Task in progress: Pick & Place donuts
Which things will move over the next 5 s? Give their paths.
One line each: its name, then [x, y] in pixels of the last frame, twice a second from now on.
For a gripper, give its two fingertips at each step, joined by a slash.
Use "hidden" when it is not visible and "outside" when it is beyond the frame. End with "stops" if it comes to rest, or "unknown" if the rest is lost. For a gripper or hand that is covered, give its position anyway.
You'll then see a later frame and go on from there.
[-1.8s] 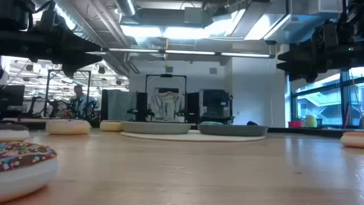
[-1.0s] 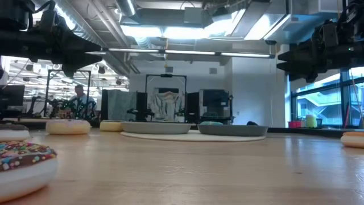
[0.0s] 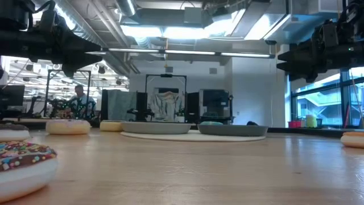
blue frosted donut: [212, 126] [212, 126] [212, 126] [212, 126] [212, 126] [212, 126] [212, 126] [212, 126] [212, 118] [220, 116] [227, 123]
robot's right gripper: [277, 60]/[276, 67] [277, 60]/[276, 67] [278, 56]/[276, 68] [273, 29]/[274, 42] [231, 69]/[238, 73] [212, 108]/[220, 110] [215, 125]/[223, 125] [217, 128]/[222, 128] [217, 122]/[218, 122] [229, 111]/[231, 111] [231, 121]/[232, 121]

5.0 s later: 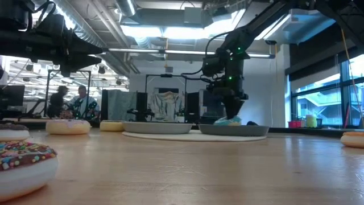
yellow donut with drizzled chocolate icing: [113, 126] [113, 126] [113, 126] [113, 126] [113, 126] [113, 126] [113, 126] [112, 126] [118, 116] [132, 91] [149, 60]
robot's left gripper: [102, 62]/[103, 53] [102, 62]/[103, 53] [102, 61]/[103, 53] [101, 63]/[103, 51] [103, 69]/[110, 62] [106, 102]/[117, 100] [97, 125]/[110, 124] [102, 125]/[110, 125] [105, 122]/[108, 122] [149, 57]/[150, 55] [164, 26]/[165, 24]
robot's right gripper: [231, 121]/[232, 121] [230, 121]/[233, 121] [232, 103]/[237, 102] [236, 65]/[242, 68] [237, 59]/[244, 64] [235, 56]/[242, 62] [234, 54]/[240, 61] [234, 54]/[240, 61] [234, 54]/[240, 61] [220, 36]/[225, 44] [204, 6]/[207, 15]

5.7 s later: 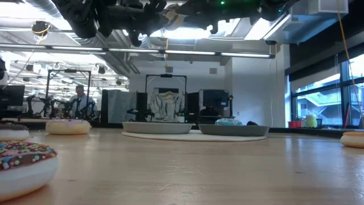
yellow donut with drizzled chocolate icing: [172, 17] [173, 16] [176, 16] [186, 16] [226, 72] [229, 94] [235, 112] [237, 121] [240, 127] stops
robot's left gripper: [168, 23]/[169, 21] [168, 22]/[169, 19] [168, 20]/[172, 15] [148, 20]/[160, 15] [144, 26]/[156, 22] [149, 34]/[160, 28] [151, 37]/[162, 31] [151, 37]/[162, 31] [151, 38]/[162, 31] [152, 39]/[162, 33] [145, 60]/[156, 55]
robot's right gripper: [176, 12]/[182, 20] [177, 15]/[180, 18] [178, 16]/[178, 17] [190, 17]/[191, 18] [232, 66]/[232, 67] [234, 86]/[234, 87] [238, 105]/[239, 106] [240, 112]/[240, 114] [245, 121]/[247, 125] [243, 92]/[248, 96] [255, 77]/[260, 82]

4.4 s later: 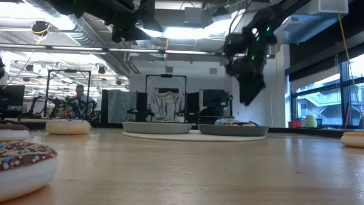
pink frosted donut: [68, 127] [68, 127] [69, 127] [70, 127] [71, 127] [107, 93] [144, 58] [165, 37] [165, 35] [166, 33] [169, 32]
robot's left gripper: [152, 38]/[162, 31] [149, 51]/[160, 45] [90, 91]/[105, 90] [52, 115]/[70, 117] [58, 130]/[71, 132] [115, 113]/[118, 112] [163, 54]/[165, 51] [164, 43]/[166, 40] [165, 41]/[167, 38] [165, 42]/[167, 38] [159, 43]/[165, 34]
robot's right gripper: [242, 102]/[246, 105] [255, 75]/[260, 81] [245, 75]/[250, 79] [240, 72]/[245, 77] [240, 72]/[245, 77] [237, 72]/[242, 75] [207, 37]/[212, 43] [175, 28]/[181, 34] [168, 29]/[173, 33] [171, 32]/[171, 33] [178, 29]/[178, 29]

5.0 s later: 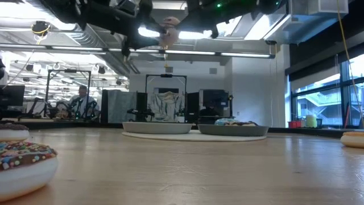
yellow donut with drizzled chocolate icing: [241, 127] [241, 127] [241, 127] [241, 127] [241, 127] [237, 127] [234, 127] stops
pink frosted donut: [169, 32] [211, 34] [238, 48] [242, 89] [243, 109] [242, 115] [241, 117] [243, 118] stops
dark gray plate: [233, 130] [233, 130] [233, 130] [233, 130] [233, 130] [230, 130] [227, 130] stops
robot's left gripper: [159, 43]/[165, 34] [139, 39]/[145, 28] [141, 45]/[146, 34] [141, 46]/[147, 35] [141, 46]/[147, 35] [141, 46]/[147, 35] [141, 46]/[147, 35] [141, 46]/[147, 35] [141, 46]/[147, 36] [115, 75]/[118, 66] [51, 111]/[49, 105]
robot's right gripper: [178, 29]/[178, 29] [228, 36]/[228, 36] [246, 40]/[246, 41] [251, 82]/[251, 83] [250, 101]/[250, 102] [252, 114]/[252, 114] [252, 112]/[255, 119] [256, 117]/[261, 127] [255, 117]/[260, 126] [235, 77]/[239, 85] [234, 73]/[237, 80]

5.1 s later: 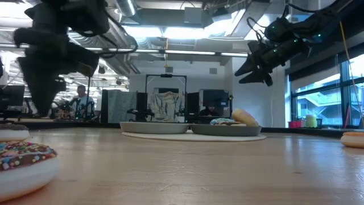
small white donut with dark icing: [8, 134] [8, 134] [16, 130] [52, 110] [147, 81] [144, 85] [148, 107] [153, 119] [154, 120] hidden hidden
robot's left gripper: [41, 115]/[37, 109] [7, 128]/outside [7, 138]/[0, 137] [54, 115]/[55, 112] [144, 85]/[145, 83] [143, 87]/[144, 87] [149, 113]/[151, 113] [152, 119]/[154, 119] [151, 119]/[154, 119] [148, 118]/[154, 118] [159, 73]/[161, 69]
robot's right gripper: [235, 76]/[239, 82] [239, 83]/[243, 88] stops

